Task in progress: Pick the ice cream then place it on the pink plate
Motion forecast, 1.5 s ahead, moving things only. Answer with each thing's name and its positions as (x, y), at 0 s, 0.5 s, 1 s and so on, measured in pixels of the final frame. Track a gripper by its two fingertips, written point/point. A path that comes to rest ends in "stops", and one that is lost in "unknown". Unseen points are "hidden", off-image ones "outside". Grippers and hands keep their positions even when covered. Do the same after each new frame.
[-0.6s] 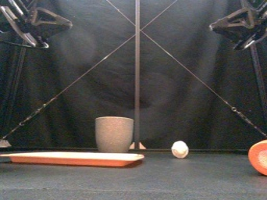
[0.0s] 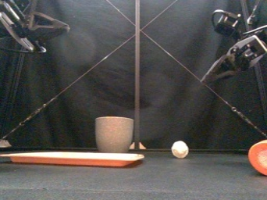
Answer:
left gripper: (69, 28)/(68, 30) (68, 32)/(67, 34) (67, 35)/(66, 37) (67, 38)/(66, 39)
right gripper: (203, 82)/(202, 81) (190, 114)/(185, 112) (184, 142)/(177, 136) (184, 152)/(176, 145)

